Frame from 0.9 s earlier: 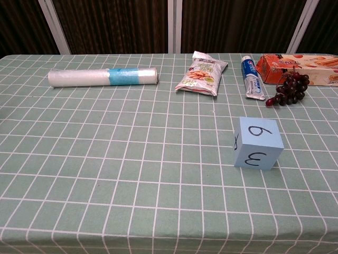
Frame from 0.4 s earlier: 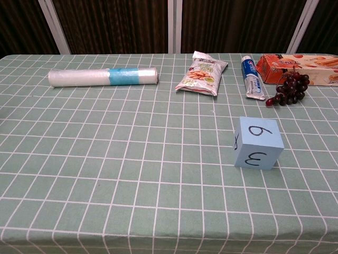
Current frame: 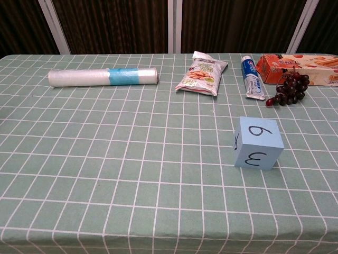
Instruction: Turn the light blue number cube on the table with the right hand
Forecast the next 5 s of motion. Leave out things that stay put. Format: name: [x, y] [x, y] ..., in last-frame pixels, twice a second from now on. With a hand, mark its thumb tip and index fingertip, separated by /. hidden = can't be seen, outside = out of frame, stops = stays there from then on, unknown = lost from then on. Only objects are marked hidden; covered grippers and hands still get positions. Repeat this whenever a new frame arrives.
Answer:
light blue number cube: [258, 143] [258, 143] [256, 143] [248, 144] [233, 140] [220, 138] [217, 130] [220, 121] [219, 119] [214, 121] [212, 121]
right robot hand: outside outside [335, 154]/[315, 142] [325, 157]/[274, 151] [298, 152]/[239, 149] [265, 137]/[212, 144] [249, 120]/[202, 129] [248, 101]/[203, 109] [244, 98]/[201, 107] [243, 87]/[199, 93] [259, 57]/[212, 50]

